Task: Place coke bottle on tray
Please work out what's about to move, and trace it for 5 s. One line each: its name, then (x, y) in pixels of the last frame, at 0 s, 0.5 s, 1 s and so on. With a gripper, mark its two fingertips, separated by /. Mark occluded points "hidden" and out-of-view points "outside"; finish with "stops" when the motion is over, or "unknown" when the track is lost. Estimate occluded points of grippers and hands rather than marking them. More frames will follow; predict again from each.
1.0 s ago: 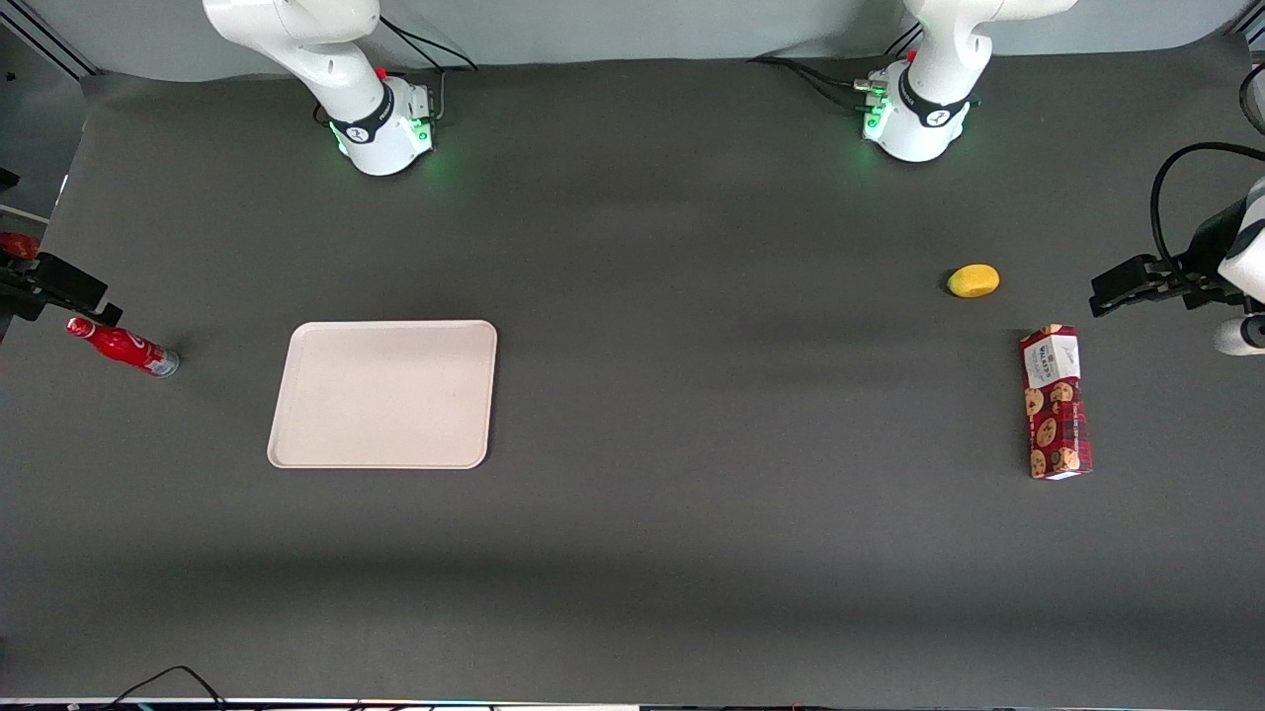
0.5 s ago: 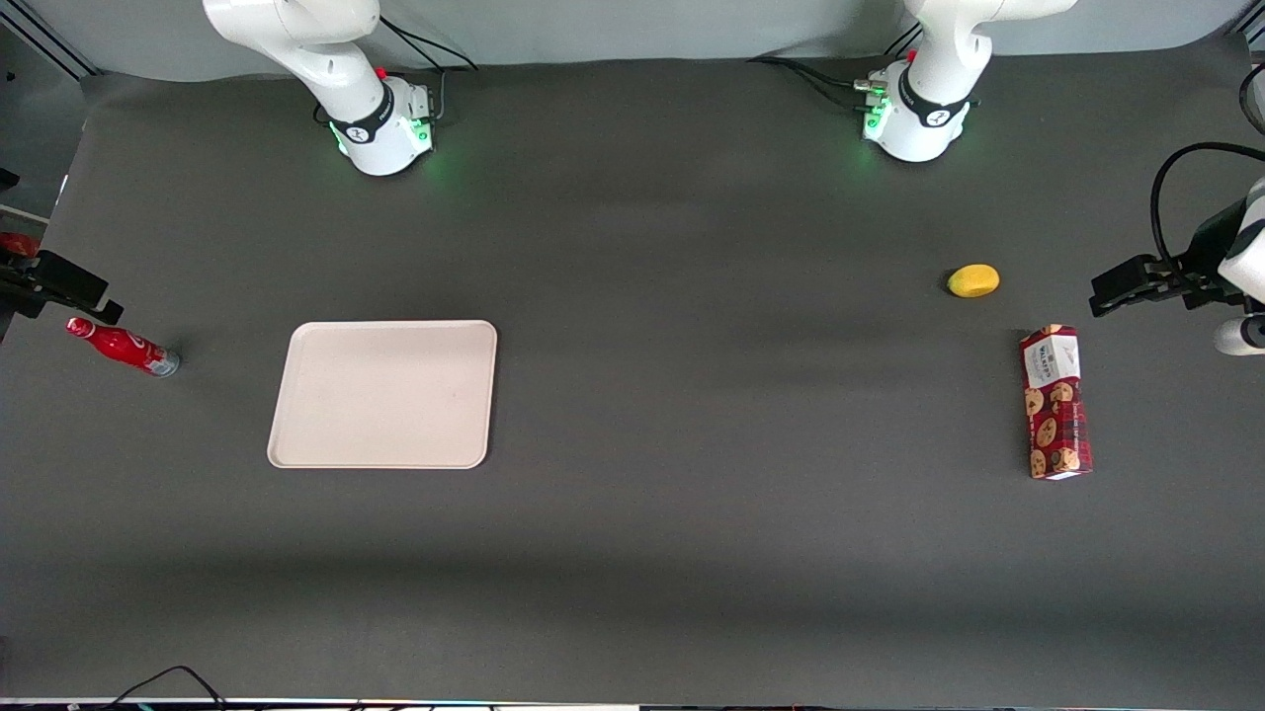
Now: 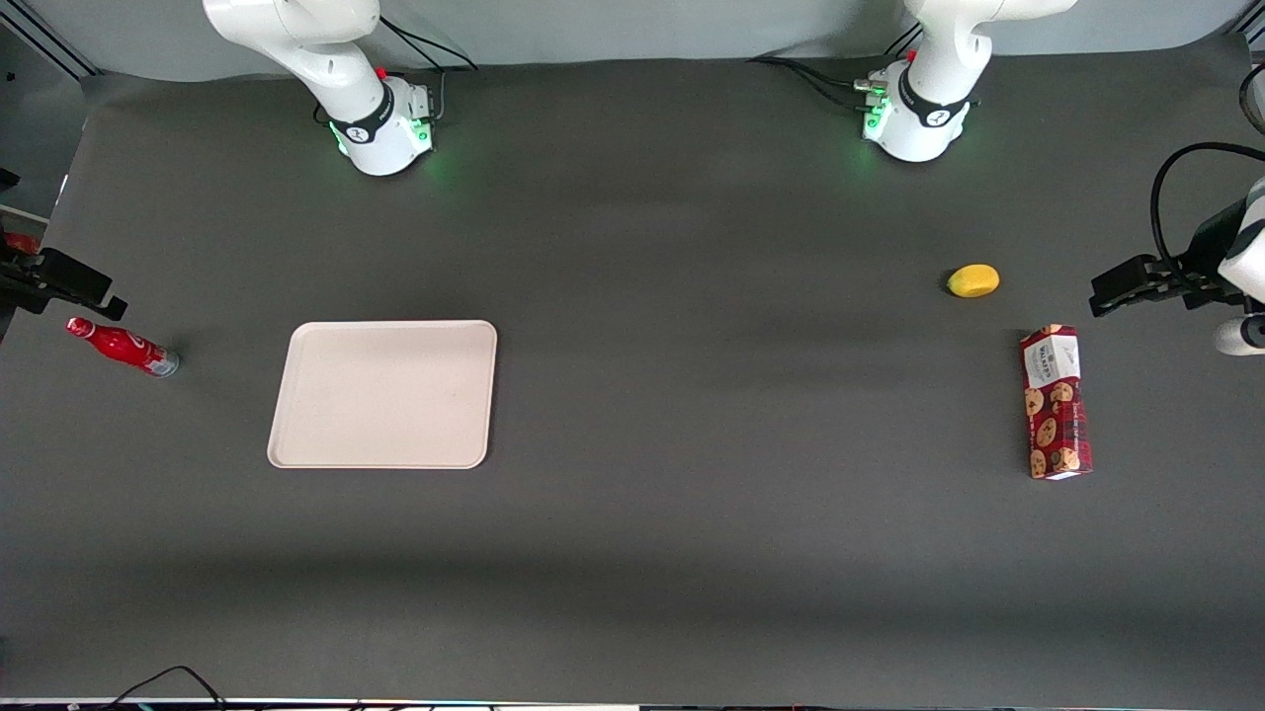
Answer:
gripper: (48, 307)/(119, 313) (49, 303)/(120, 310) outside/(10, 292) outside (10, 271)/(57, 289) (43, 289)/(85, 307) (55, 303)/(98, 321) (66, 313)/(107, 330) (70, 327)/(111, 343) (83, 333)/(109, 344) (90, 337)/(104, 343)

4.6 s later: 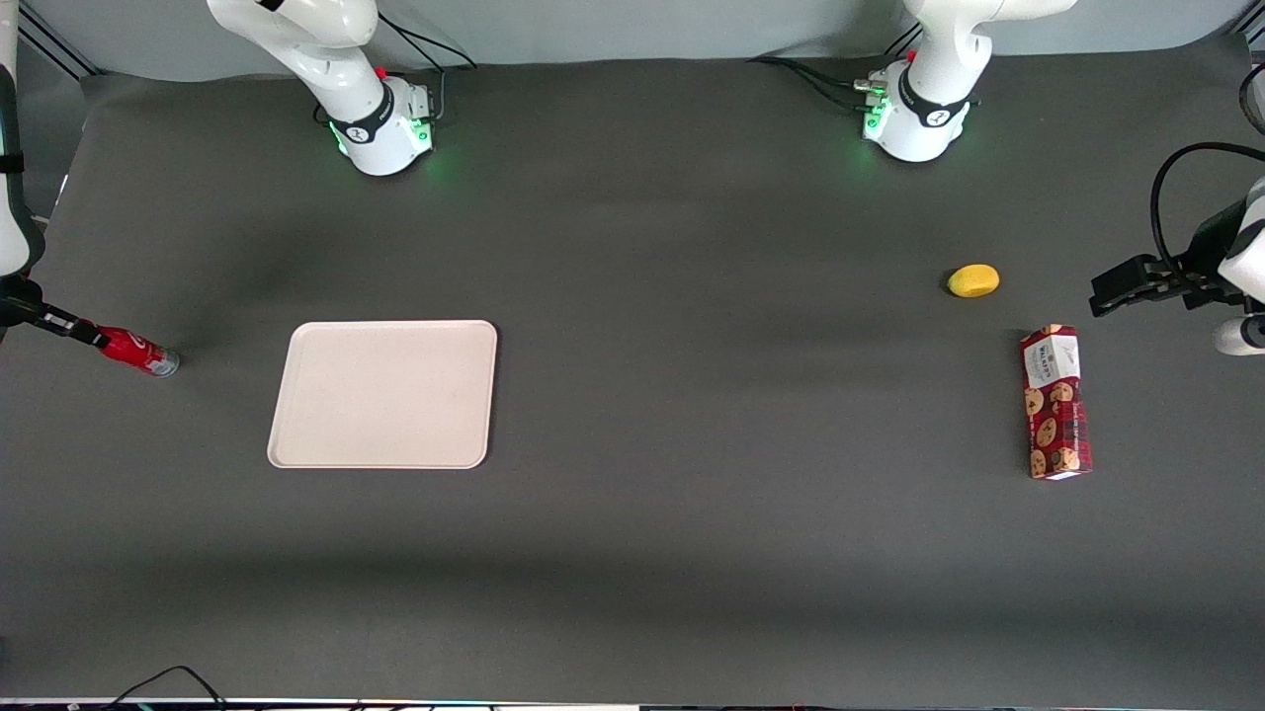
red coke bottle: (126, 348) (108, 349) (73, 341) (25, 318) (104, 335) (205, 370) (265, 406) (289, 415) stops
gripper: (86, 335)/(107, 343) (90, 338)/(104, 344) (4, 328)/(20, 333) outside (36, 322)/(58, 326) (167, 361)/(189, 363) (227, 400)/(246, 402) (251, 407)/(269, 408) (245, 406)/(274, 409) (228, 403)/(281, 409) (150, 357)/(210, 365)

